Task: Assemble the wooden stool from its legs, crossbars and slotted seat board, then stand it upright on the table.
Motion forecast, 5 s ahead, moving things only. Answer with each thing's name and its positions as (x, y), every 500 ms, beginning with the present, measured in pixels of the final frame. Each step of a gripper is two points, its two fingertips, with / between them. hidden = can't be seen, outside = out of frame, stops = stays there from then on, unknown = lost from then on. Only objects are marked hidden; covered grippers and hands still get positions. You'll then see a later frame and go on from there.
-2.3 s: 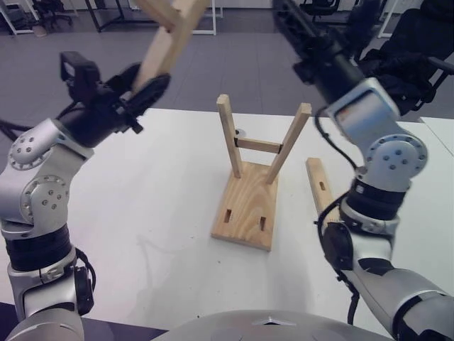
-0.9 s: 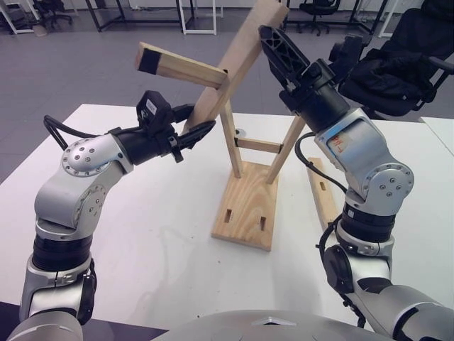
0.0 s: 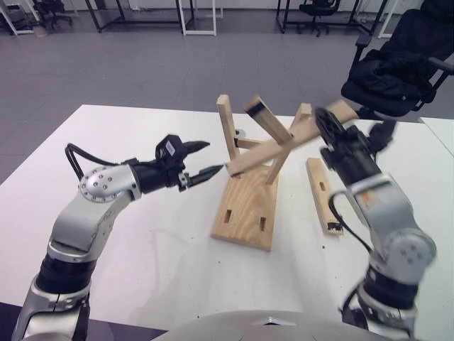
slotted wooden seat board: (248, 205) (254, 206) (267, 208) (273, 206) (272, 203) (271, 199) (270, 197) (271, 197) (270, 197) (270, 197) (266, 196)
wooden stool leg: (231, 137) (233, 140) (236, 147) (245, 144) (243, 142) (238, 141) (235, 140) (237, 139) (235, 139) stops
wooden stool leg: (289, 143) (290, 143) (292, 143) (301, 142) (298, 139) (292, 135) (289, 132) (290, 132) (288, 131) stops
short wooden crossbar: (258, 146) (261, 146) (264, 149) (272, 148) (270, 145) (265, 142) (262, 140) (264, 139) (262, 139) stops
wooden stool leg: (292, 138) (319, 183) (334, 190) (334, 188) (330, 184) (325, 180) (323, 178) (325, 178) (324, 177) (324, 177) (318, 178)
short wooden crossbar: (270, 122) (287, 172) (295, 194) (294, 191) (290, 189) (287, 188) (285, 187) (286, 187) (285, 187) (284, 187) (278, 187)
wooden stool leg: (323, 195) (323, 195) (323, 195) (323, 195) (323, 195) (323, 195) (335, 174) (363, 119) (295, 50) (271, 43) (221, 78)
left gripper: (224, 166)/(210, 143) (226, 213)/(211, 190) (232, 226)/(218, 203) (231, 221)/(216, 198) (226, 211)/(209, 189) (221, 199)/(202, 181) (208, 169)/(184, 152) (182, 110)/(150, 94) (212, 20)/(194, 16) (223, 0)/(212, 0) (189, 38)/(179, 39)
right gripper: (317, 109)/(328, 111) (336, 152)/(346, 155) (343, 159)/(355, 163) (341, 157)/(354, 161) (341, 161)/(358, 156) (344, 166)/(364, 149) (348, 160)/(370, 142) (358, 137)/(378, 133) (297, 84)/(322, 61) (277, 77)/(301, 48) (277, 118)/(299, 83)

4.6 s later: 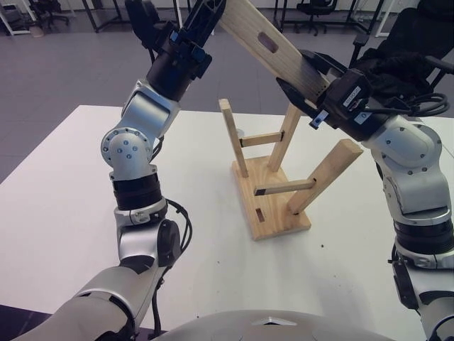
slotted wooden seat board: (270, 197) (264, 196) (255, 195) (244, 194) (241, 194) (243, 193) (246, 191) (248, 188) (249, 187) (229, 188) (211, 190)
wooden stool leg: (234, 139) (232, 137) (230, 134) (227, 131) (226, 131) (228, 130) (229, 128) (230, 126) (233, 121) (219, 121) (207, 124)
wooden stool leg: (287, 131) (286, 132) (284, 134) (280, 137) (279, 138) (280, 136) (281, 133) (282, 131) (288, 128) (270, 134) (252, 142)
short wooden crossbar: (261, 139) (259, 139) (257, 139) (252, 138) (252, 138) (254, 137) (254, 135) (255, 133) (259, 130) (243, 132) (228, 137)
wooden stool leg: (324, 177) (314, 179) (298, 182) (276, 184) (272, 185) (275, 183) (277, 179) (280, 174) (286, 174) (245, 179) (205, 185)
short wooden crossbar: (284, 187) (274, 187) (258, 186) (238, 183) (235, 182) (238, 180) (242, 176) (247, 173) (251, 172) (215, 172) (181, 174)
wooden stool leg: (270, 45) (217, 95) (198, 178) (193, 175) (195, 170) (203, 167) (207, 165) (211, 162) (216, 159) (187, 156) (157, 155)
left gripper: (224, 0)/(213, 0) (187, 57)/(178, 58) (178, 151)/(170, 154) (178, 148)/(168, 151) (189, 142)/(176, 145) (202, 143)/(188, 145) (210, 145)/(194, 146) (218, 148)/(201, 147) (224, 142)/(206, 139) (186, 80)/(167, 76) (150, 43)/(135, 39)
right gripper: (276, 78)/(299, 50) (278, 136)/(298, 103) (284, 225)/(294, 205) (273, 221)/(285, 202) (279, 137)/(304, 117) (271, 96)/(301, 76) (252, 120)/(274, 101) (232, 143)/(248, 126) (233, 143)/(247, 121) (240, 101)/(262, 75) (242, 72)/(270, 49)

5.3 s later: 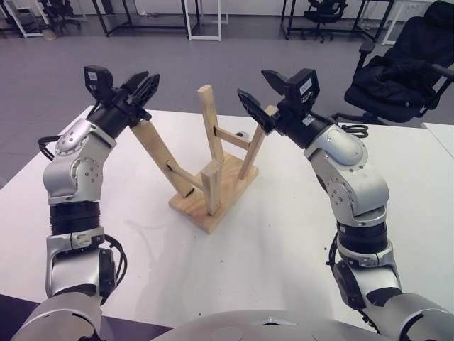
slotted wooden seat board: (215, 191) (214, 188) (223, 197) (246, 194) (247, 199) (248, 215) (249, 227) (251, 226) (253, 226) (255, 211) (259, 177)
wooden stool leg: (211, 125) (212, 121) (217, 136) (212, 139) (217, 146) (218, 170) (219, 188) (222, 187) (226, 186) (227, 177) (224, 154)
wooden stool leg: (257, 143) (258, 140) (264, 153) (278, 138) (280, 148) (279, 173) (278, 193) (281, 194) (285, 195) (291, 188) (301, 169)
short wooden crossbar: (233, 139) (233, 135) (226, 155) (211, 157) (215, 159) (216, 170) (218, 179) (221, 178) (225, 176) (224, 171) (218, 159)
wooden stool leg: (211, 188) (207, 183) (224, 189) (294, 178) (293, 177) (291, 173) (289, 171) (293, 172) (297, 173) (299, 176) (299, 184)
short wooden crossbar: (187, 176) (183, 171) (213, 168) (281, 162) (282, 165) (281, 175) (280, 183) (284, 184) (287, 185) (292, 183) (297, 177)
wooden stool leg: (162, 156) (160, 152) (175, 162) (205, 179) (208, 174) (210, 170) (212, 166) (216, 164) (220, 163) (220, 164) (212, 169)
left gripper: (159, 74)/(148, 71) (108, 38)/(96, 40) (168, 203)/(159, 197) (194, 196)/(188, 188) (187, 208)/(181, 199) (186, 216)/(180, 205) (186, 223)/(181, 209) (193, 224)/(188, 206) (201, 225)/(195, 203) (203, 207)/(197, 189) (197, 163)/(191, 159)
right gripper: (238, 88)/(261, 70) (294, 99)/(315, 90) (277, 169)/(284, 147) (296, 199)/(309, 183) (309, 209)/(322, 193) (314, 219)/(323, 198) (316, 228)/(323, 204) (306, 233)/(317, 210) (296, 237)/(310, 216) (296, 222)/(311, 207) (310, 177)/(321, 174)

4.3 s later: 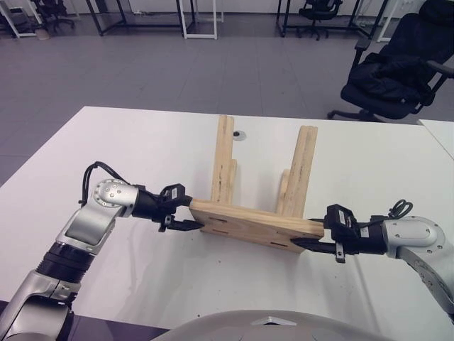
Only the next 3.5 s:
slotted wooden seat board: (254, 225) (258, 191) (262, 156) (262, 160) (254, 203) (242, 179) stops
wooden stool leg: (228, 185) (225, 163) (222, 141) (218, 150) (213, 190) (207, 178) stops
wooden stool leg: (287, 196) (297, 176) (307, 157) (309, 167) (297, 207) (282, 192) stops
short wooden crossbar: (227, 175) (221, 164) (214, 153) (208, 169) (202, 212) (198, 200) stops
wooden stool leg: (299, 173) (299, 181) (298, 189) (297, 221) (292, 271) (281, 248) stops
short wooden crossbar: (289, 185) (295, 179) (301, 173) (301, 193) (293, 236) (281, 220) stops
wooden stool leg: (223, 162) (215, 167) (207, 172) (199, 201) (190, 246) (187, 228) stops
left gripper: (205, 225)/(199, 201) (200, 181)/(193, 171) (194, 137)/(188, 140) (191, 131)/(185, 142) (188, 168)/(181, 178) (171, 143)/(167, 161) (163, 138)/(142, 144) (157, 134)/(122, 130)
right gripper: (290, 240)/(306, 220) (304, 195)/(317, 187) (318, 151)/(327, 154) (324, 149)/(331, 157) (321, 188)/(323, 198) (331, 139)/(323, 167) (337, 139)/(355, 150) (341, 139)/(380, 136)

